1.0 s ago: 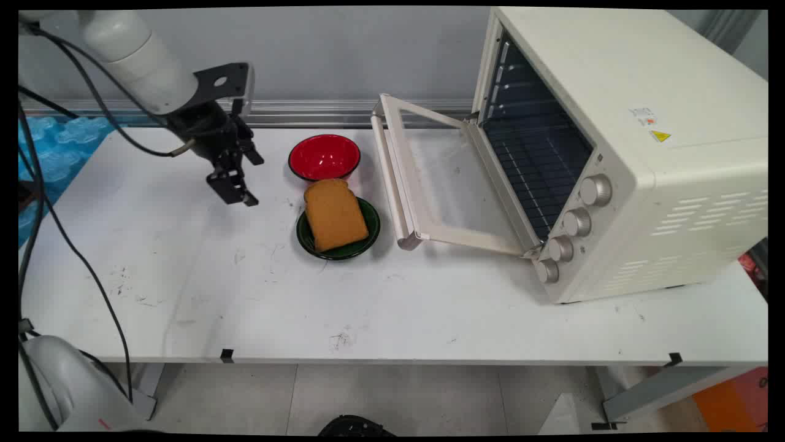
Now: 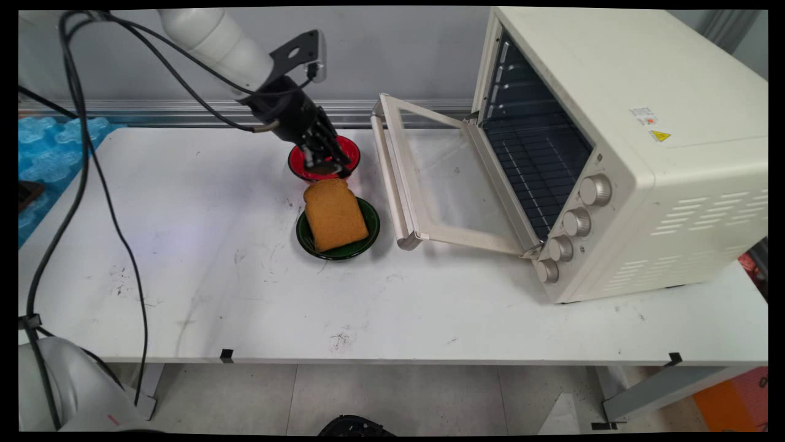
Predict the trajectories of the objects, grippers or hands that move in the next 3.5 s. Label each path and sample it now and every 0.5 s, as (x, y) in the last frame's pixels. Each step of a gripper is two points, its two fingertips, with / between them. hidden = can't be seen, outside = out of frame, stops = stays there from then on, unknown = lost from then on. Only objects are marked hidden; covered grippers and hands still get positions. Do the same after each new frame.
glass toaster oven door: (445, 177) (445, 177) (445, 177) (445, 177) (446, 176) (452, 168) (464, 157) (472, 150)
black robot gripper: (342, 174)/(348, 165) (361, 178)/(366, 173) (372, 187)/(376, 182) (380, 194)/(382, 187) (389, 192)/(390, 185) (399, 179)/(402, 173) (417, 159)/(419, 153) (429, 146)/(432, 140)

